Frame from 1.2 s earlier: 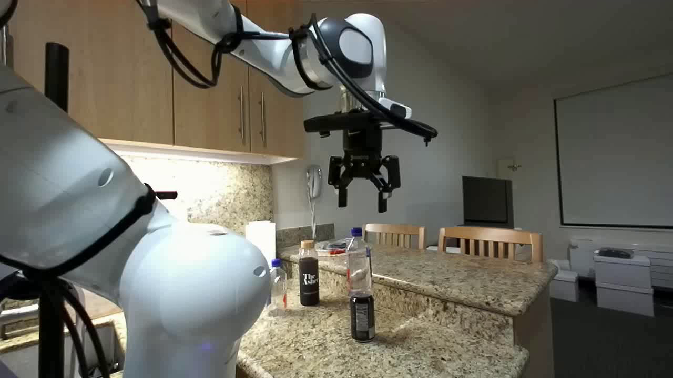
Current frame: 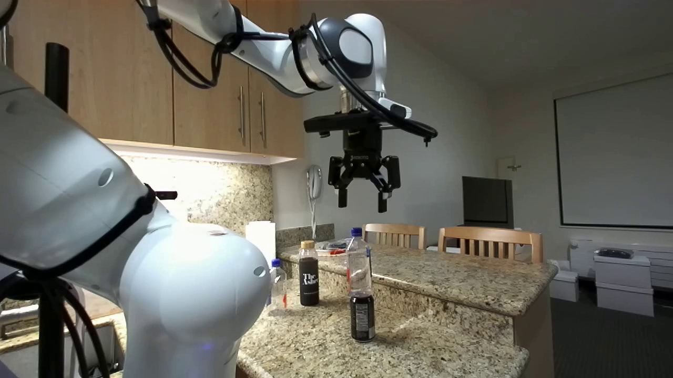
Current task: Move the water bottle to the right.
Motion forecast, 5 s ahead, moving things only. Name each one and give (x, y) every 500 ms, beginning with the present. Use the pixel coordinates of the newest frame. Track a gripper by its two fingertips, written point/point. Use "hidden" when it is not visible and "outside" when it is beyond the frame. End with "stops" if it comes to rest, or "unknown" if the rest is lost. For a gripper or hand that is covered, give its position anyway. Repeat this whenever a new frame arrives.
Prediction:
gripper: (382, 212)/(345, 208) (382, 210)/(346, 207) (381, 200)/(348, 201) (376, 206)/(346, 205) (369, 214)/(342, 212) (366, 225)/(339, 222) (367, 233)/(340, 230) (369, 237)/(343, 235) (365, 239)/(351, 238) (364, 239)/(354, 238) (368, 237)/(358, 237)

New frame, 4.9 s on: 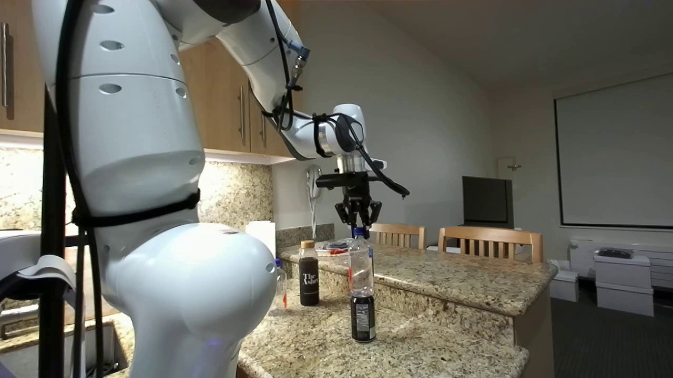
clear water bottle with blue cap: (361, 265) (370, 257) (386, 249) (402, 253) (408, 275) (403, 309) (397, 329) (390, 347) (391, 352) stops
gripper: (366, 238)/(356, 238) (374, 230)/(364, 229) (390, 221)/(379, 221) (409, 220)/(399, 219) (416, 240)/(407, 238) (410, 279)/(402, 275) (405, 300)/(398, 293) (402, 309)/(395, 301) (404, 308)/(394, 297) (409, 303)/(390, 285) (400, 298)/(382, 282)

